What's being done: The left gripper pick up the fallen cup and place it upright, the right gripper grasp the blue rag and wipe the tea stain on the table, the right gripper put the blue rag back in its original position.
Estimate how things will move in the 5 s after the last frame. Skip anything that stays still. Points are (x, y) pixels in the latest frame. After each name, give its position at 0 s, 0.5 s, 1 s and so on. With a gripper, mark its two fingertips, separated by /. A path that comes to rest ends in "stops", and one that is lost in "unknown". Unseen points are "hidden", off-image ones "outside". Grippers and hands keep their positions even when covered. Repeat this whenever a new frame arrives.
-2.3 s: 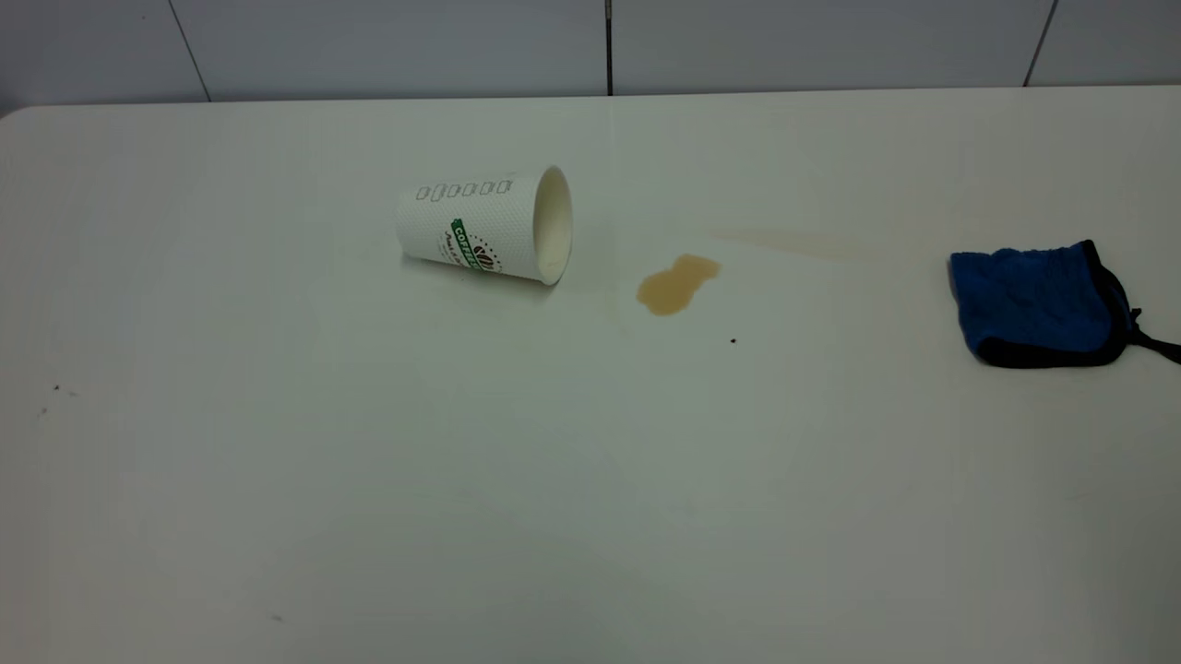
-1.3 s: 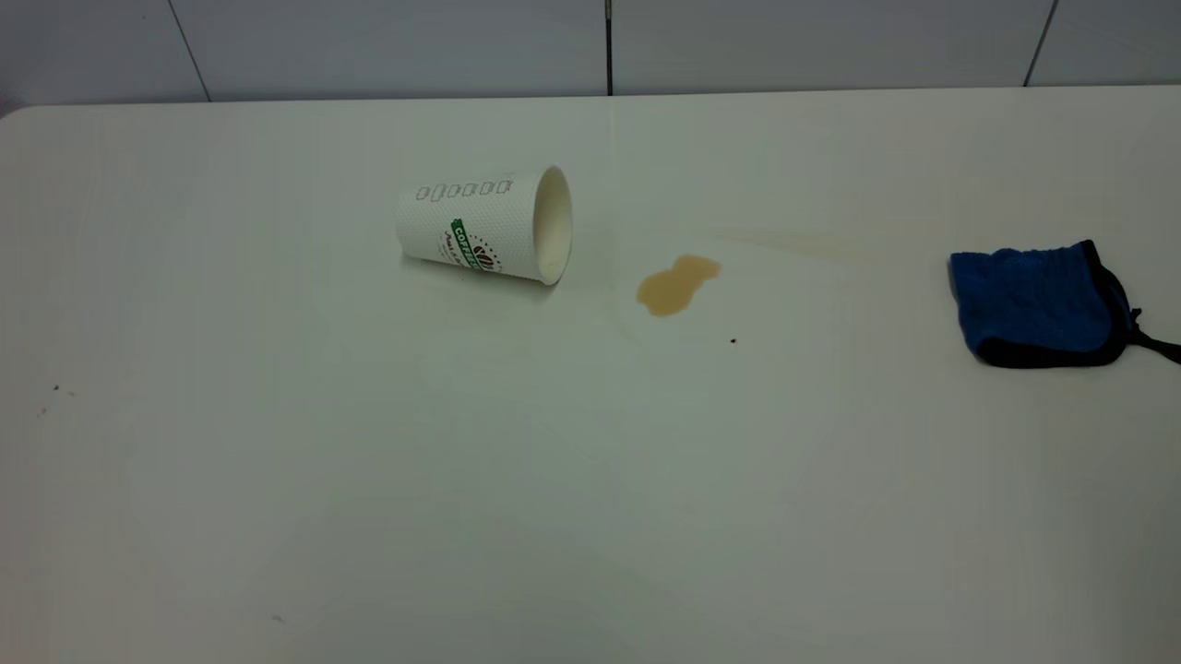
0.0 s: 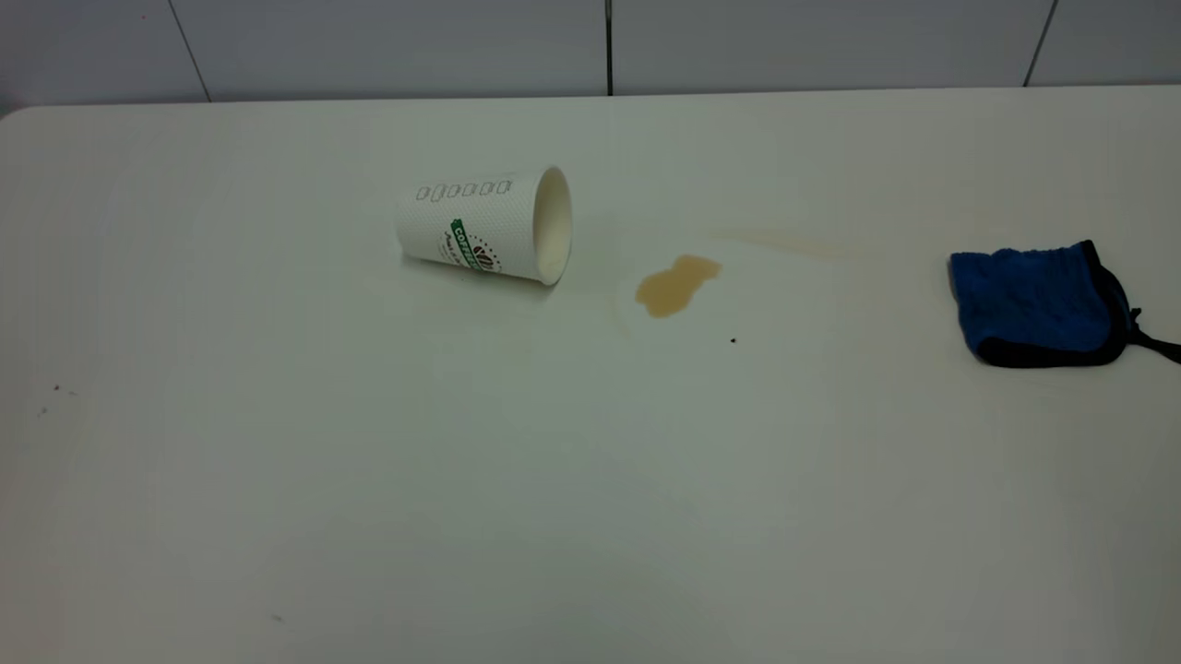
white paper cup: (489, 225) (489, 225) (489, 225) (489, 225) (489, 225) (486, 227) (479, 232) (461, 213) (436, 177) (411, 141) (420, 153)
robot's left gripper: outside outside outside (372, 8)/(446, 67) (506, 101)/(565, 153) (524, 148)/(579, 196) (484, 186)/(536, 229) (473, 170)/(477, 172) (447, 1)/(448, 1) (344, 53)/(347, 54) (370, 138)/(377, 138)

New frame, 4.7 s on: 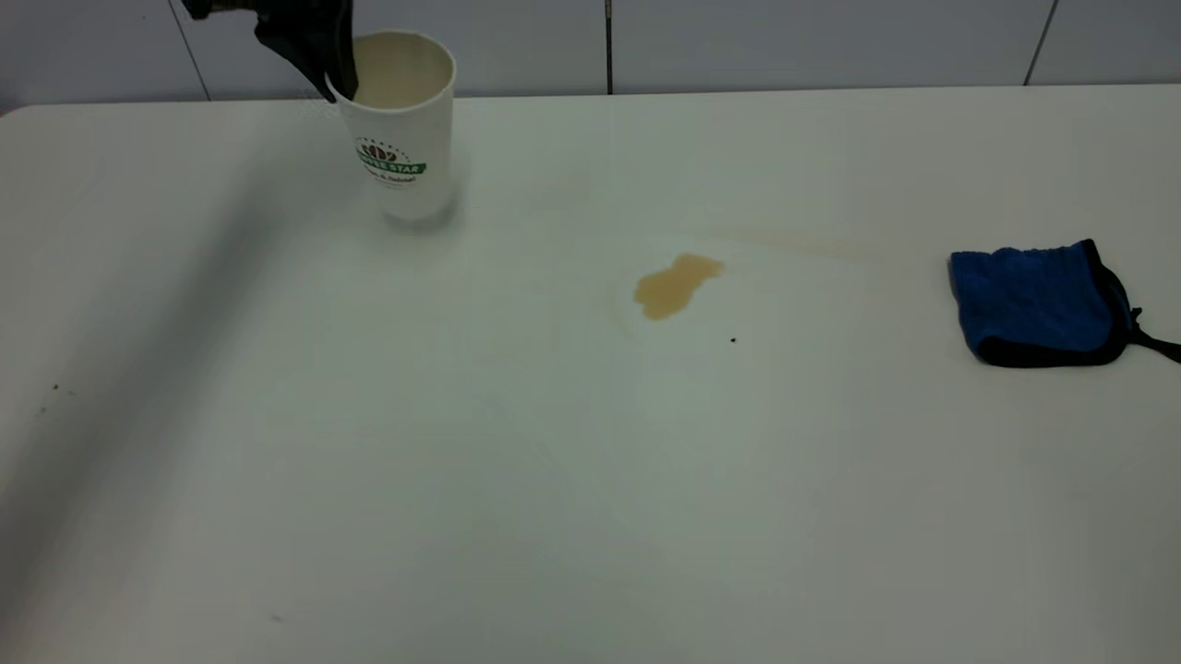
white paper cup: (400, 125) (436, 175) stops
robot's left gripper: (343, 93)/(347, 93) (380, 152)/(391, 151) (350, 139)/(416, 131) outside outside outside outside outside outside outside outside

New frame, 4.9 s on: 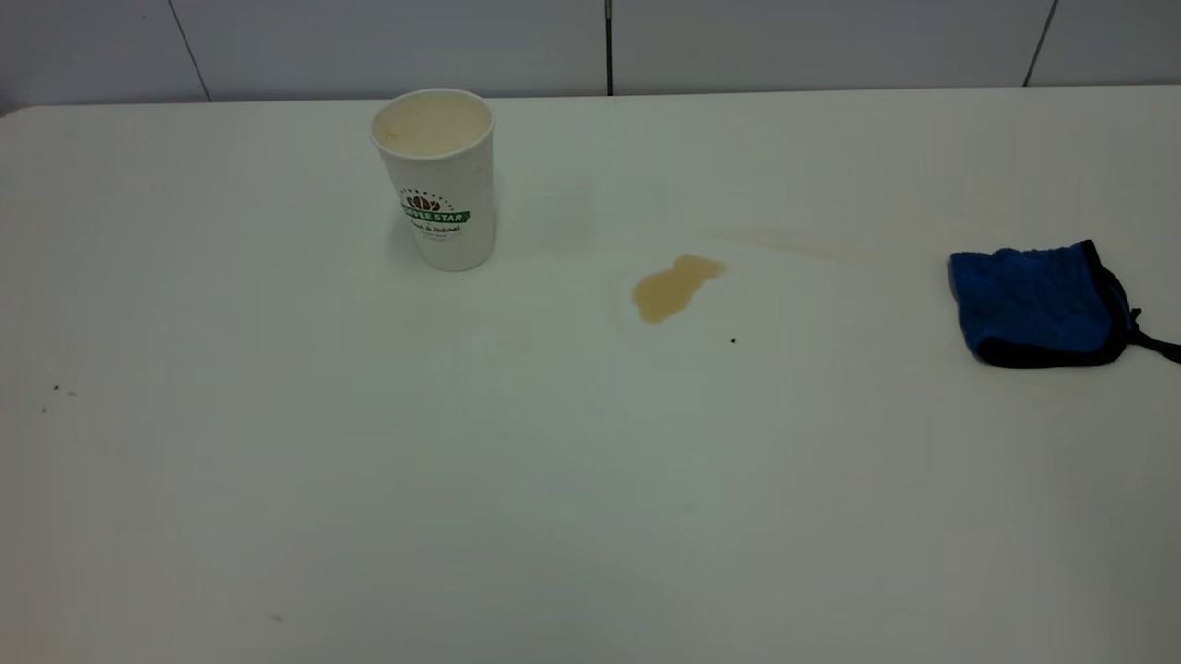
blue rag with black trim: (1039, 304) (1039, 304) (1039, 304) (1039, 304) (1039, 304) (1039, 304) (1042, 305) (1044, 306) (886, 284) (700, 316) (642, 326)
robot's right gripper: outside outside outside outside (1012, 183)/(1118, 167) (971, 256)/(1064, 242) (998, 299)/(1086, 293) (1032, 314)/(1051, 312) (898, 277)/(906, 276) (709, 313)/(717, 311) (627, 326)/(634, 324)

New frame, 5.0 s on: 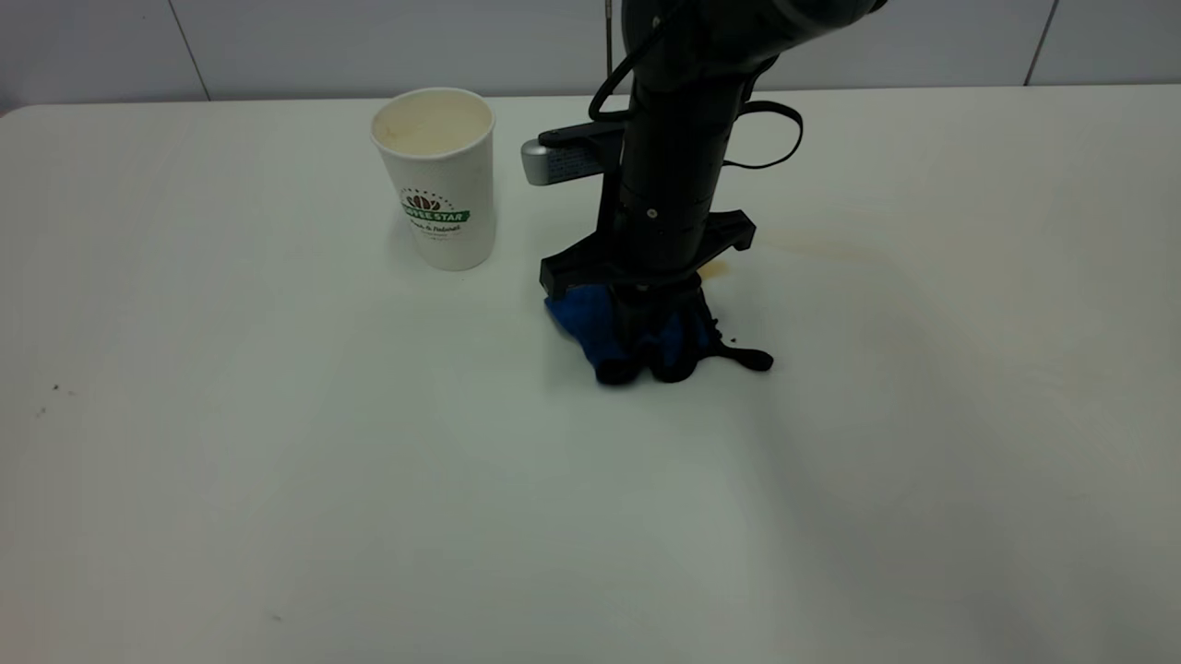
blue rag with black trim: (638, 326) (714, 294) (776, 265) (794, 245) (846, 240) (906, 238) (967, 237) (982, 236) stops
robot's right gripper: (627, 332)/(634, 330) (722, 252)/(729, 251) (691, 298)/(698, 296) (740, 263)/(747, 261) (956, 238)/(963, 238) (963, 250)/(1037, 252) (949, 108)/(1042, 109) outside outside outside outside

